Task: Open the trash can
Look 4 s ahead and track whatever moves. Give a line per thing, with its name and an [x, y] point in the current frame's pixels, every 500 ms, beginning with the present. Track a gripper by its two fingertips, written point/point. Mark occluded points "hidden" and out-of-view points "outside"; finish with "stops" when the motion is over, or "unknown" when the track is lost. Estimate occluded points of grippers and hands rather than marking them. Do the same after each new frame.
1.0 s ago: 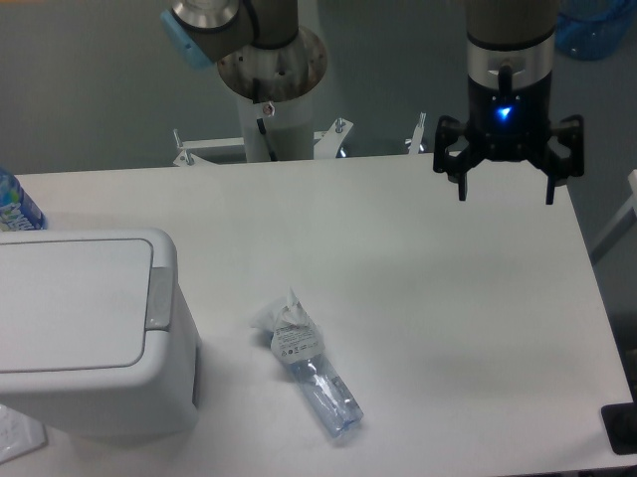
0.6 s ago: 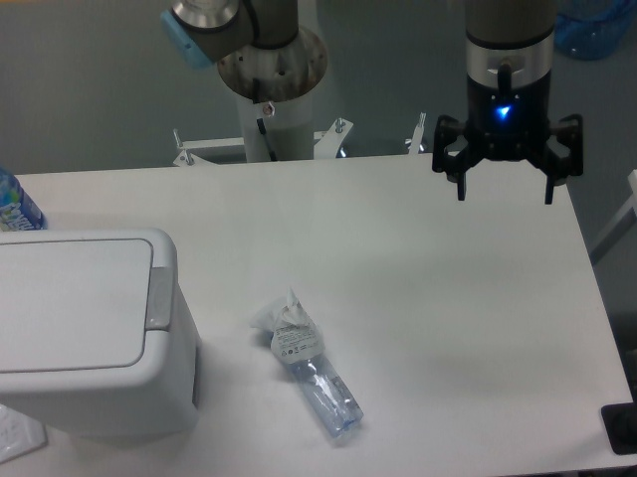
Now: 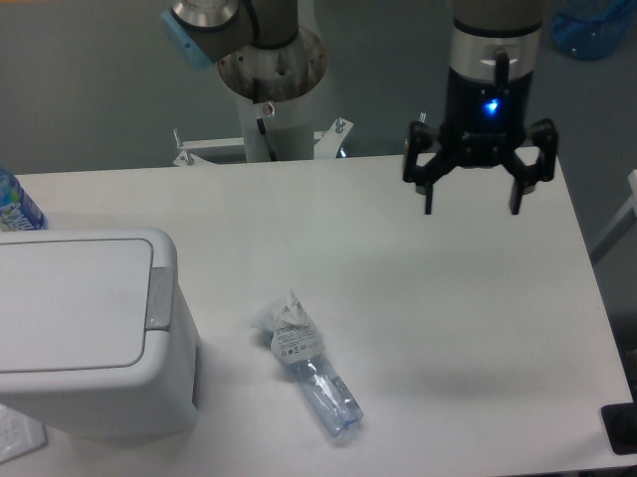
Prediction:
gripper: [513, 207]/[433, 208] [395, 241]/[318, 230] [320, 291]/[243, 281] [271, 311]/[193, 301] [256, 311]/[178, 301] [247, 313]/[170, 301] [248, 314]/[172, 303] [248, 316]/[170, 303] [352, 299]/[270, 298]

